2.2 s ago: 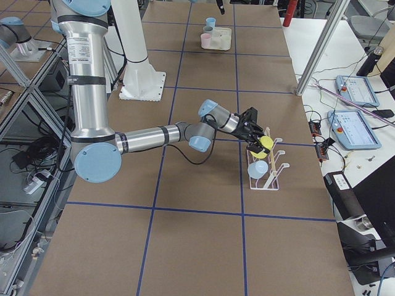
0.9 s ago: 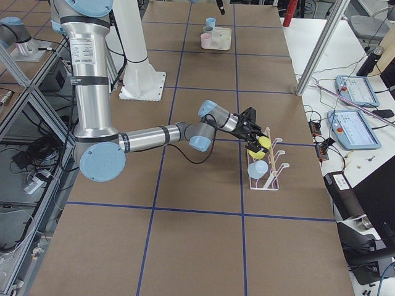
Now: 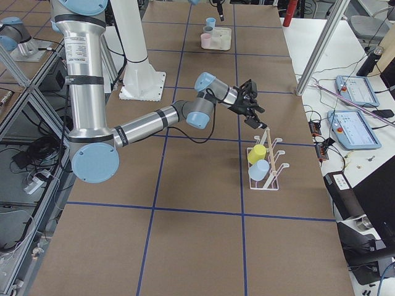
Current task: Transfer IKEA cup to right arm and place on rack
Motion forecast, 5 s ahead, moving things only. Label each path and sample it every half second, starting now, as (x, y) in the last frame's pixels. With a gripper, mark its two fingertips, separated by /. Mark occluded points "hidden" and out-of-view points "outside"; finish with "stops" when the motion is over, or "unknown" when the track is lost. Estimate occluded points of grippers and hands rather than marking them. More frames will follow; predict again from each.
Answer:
white cup: (223, 41) (223, 41) (223, 41) (223, 41) (223, 41) (227, 38) (238, 31) (248, 24) (249, 27) (246, 29) (240, 28)
robot's left gripper: (221, 19)/(221, 21) (223, 23)/(222, 28) (227, 27)/(226, 32) (225, 32)/(223, 37) (223, 36)/(222, 39) (224, 35)/(224, 35) (233, 22)/(233, 22) (243, 21)/(243, 21) (242, 32)/(243, 32) (241, 24)/(241, 24) (232, 18)/(232, 18)
robot's right gripper: (264, 113)/(266, 127) (259, 99)/(261, 114) (255, 90)/(258, 106) (253, 84)/(256, 101) (253, 82)/(255, 98) (253, 79)/(255, 96) (253, 67)/(255, 85) (250, 48)/(248, 67) (245, 33)/(242, 53) (238, 25)/(235, 44) (235, 22)/(231, 41)

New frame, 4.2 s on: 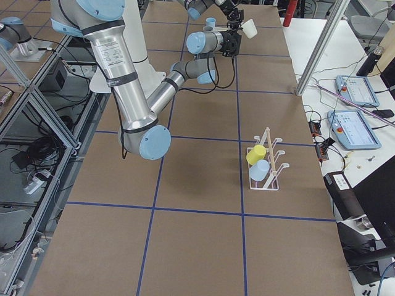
white cup: (249, 29) (243, 28) (238, 28) (233, 27) (232, 29) (229, 32) (228, 33) (226, 33) (225, 34) (229, 34) (234, 35)
robot's left gripper: (243, 31)/(243, 31) (239, 20)/(239, 20) (227, 23)/(228, 22) (226, 31)/(226, 31) (223, 34)/(223, 33) (221, 35)/(221, 34) (219, 36)/(219, 36) (217, 37)/(217, 36) (216, 37)/(216, 37) (216, 37)/(216, 37) (213, 38)/(219, 30)
robot's right gripper: (243, 30)/(239, 49) (236, 23)/(233, 42) (234, 23)/(230, 41) (232, 24)/(228, 42) (232, 25)/(227, 43) (231, 25)/(227, 43) (231, 24)/(227, 42) (231, 24)/(227, 42) (231, 24)/(227, 42) (231, 26)/(228, 41) (232, 28)/(229, 41)

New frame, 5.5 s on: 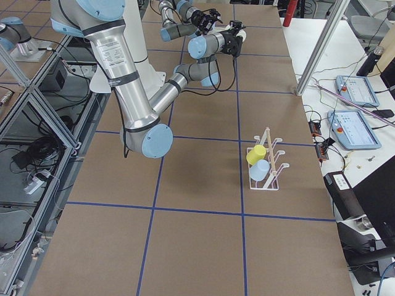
white cup: (238, 36) (252, 58) (265, 80) (276, 100) (270, 109) (264, 117) (262, 123) (261, 128) (258, 133) (256, 138) (254, 141)
robot's left gripper: (211, 39)/(221, 23) (213, 35)/(221, 19) (220, 30)/(227, 16) (224, 21)/(228, 12) (222, 11)/(224, 7) (219, 6)/(219, 5) (218, 5)/(218, 4) (216, 5)/(216, 5) stops
robot's right gripper: (243, 27)/(240, 41) (264, 36)/(262, 51) (282, 63)/(280, 79) (286, 93)/(285, 107) (280, 109)/(281, 120) (272, 113)/(273, 123) (271, 121)/(272, 130) (270, 124)/(270, 134) (267, 128)/(267, 137) (266, 128)/(266, 138) (265, 123)/(265, 136)

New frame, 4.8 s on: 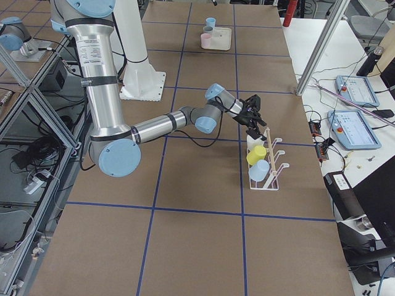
robot's left gripper: (215, 6)/(215, 5) (214, 5)/(213, 6) (208, 4)/(206, 8) (210, 7)/(206, 13) (214, 12)/(210, 18) (214, 13)/(210, 18) (214, 14)/(210, 19) (214, 16)/(211, 19) (213, 17)/(211, 20) (212, 19)/(210, 21) (211, 21)/(210, 21)
robot's right gripper: (265, 126)/(265, 139) (264, 117)/(265, 130) (261, 103)/(262, 118) (252, 85)/(253, 100) (246, 72)/(248, 88) (243, 62)/(245, 78) (241, 58)/(243, 75) stops

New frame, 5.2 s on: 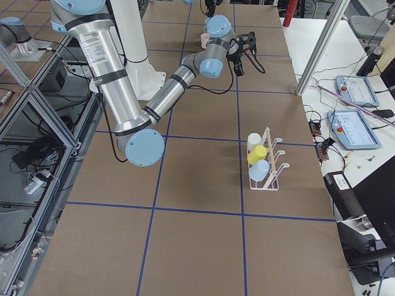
light blue cup: (210, 23) (217, 13) (227, 9) (237, 6) (248, 3) (245, 5) (243, 9) (240, 12) (238, 21) (236, 29) (234, 31)
robot's left gripper: (210, 21)/(210, 21) (219, 8)/(219, 8) outside outside (243, 2)/(243, 2) (239, 10)/(240, 10) (238, 14)/(239, 13) (233, 19)/(233, 19) (231, 28)/(231, 27) (227, 33)/(227, 33) (224, 36)/(224, 36)
robot's right gripper: (241, 57)/(242, 74) (240, 56)/(242, 73) (245, 51)/(246, 68) (254, 42)/(252, 61) (253, 29)/(249, 48) (247, 22)/(242, 41) (243, 20)/(239, 39) (242, 20)/(238, 39) (239, 23)/(235, 41) stops

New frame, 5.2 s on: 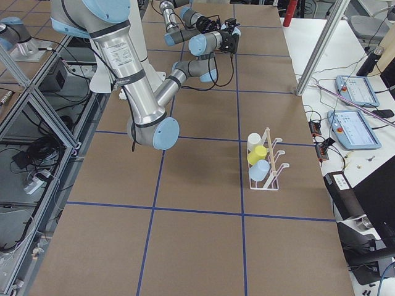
light blue cup: (233, 32) (233, 32) (233, 32) (233, 32) (233, 32) (238, 35) (250, 43) (262, 52) (275, 73) (289, 109) (294, 128)
robot's left gripper: (223, 37)/(224, 36) (223, 36)/(224, 36) (223, 37)/(224, 36) (224, 37)/(224, 37) (223, 37)/(224, 36) (219, 40)/(226, 28) (216, 37)/(225, 20) (212, 29)/(219, 12) (212, 28)/(217, 13) (214, 25)/(217, 14) (217, 21)/(220, 16)
robot's right gripper: (239, 24)/(236, 42) (238, 23)/(235, 41) (238, 22)/(235, 40) (238, 22)/(234, 39) (238, 25)/(236, 38) (240, 24)/(238, 38) (250, 23)/(248, 37) (268, 39)/(266, 54) (285, 68)/(283, 83) (300, 105)/(299, 119) (304, 121)/(305, 134)

